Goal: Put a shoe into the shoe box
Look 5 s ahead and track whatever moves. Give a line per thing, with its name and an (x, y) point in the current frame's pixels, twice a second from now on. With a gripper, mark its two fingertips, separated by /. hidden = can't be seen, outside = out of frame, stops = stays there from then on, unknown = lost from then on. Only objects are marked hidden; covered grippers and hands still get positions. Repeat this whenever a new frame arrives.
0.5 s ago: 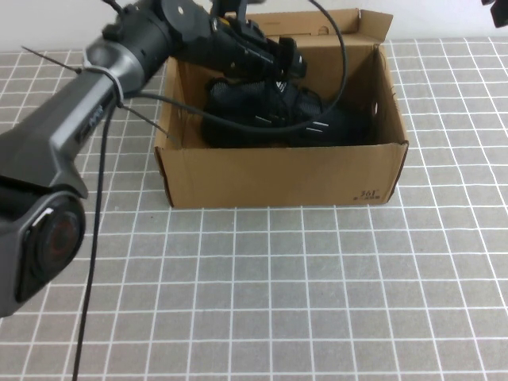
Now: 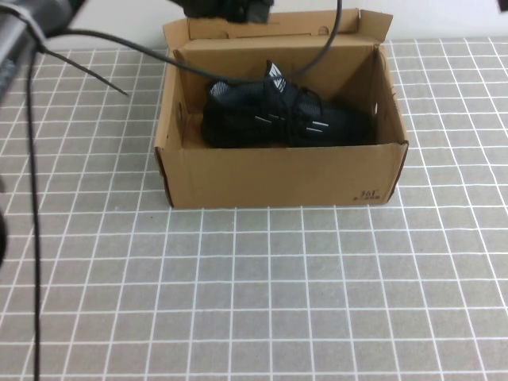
robot's left gripper: (242, 4)/(263, 6) outside outside outside (31, 290)/(31, 290) (57, 327)/(57, 327) (60, 332)/(60, 332) (61, 332)/(61, 332) (62, 334)/(62, 334) stops

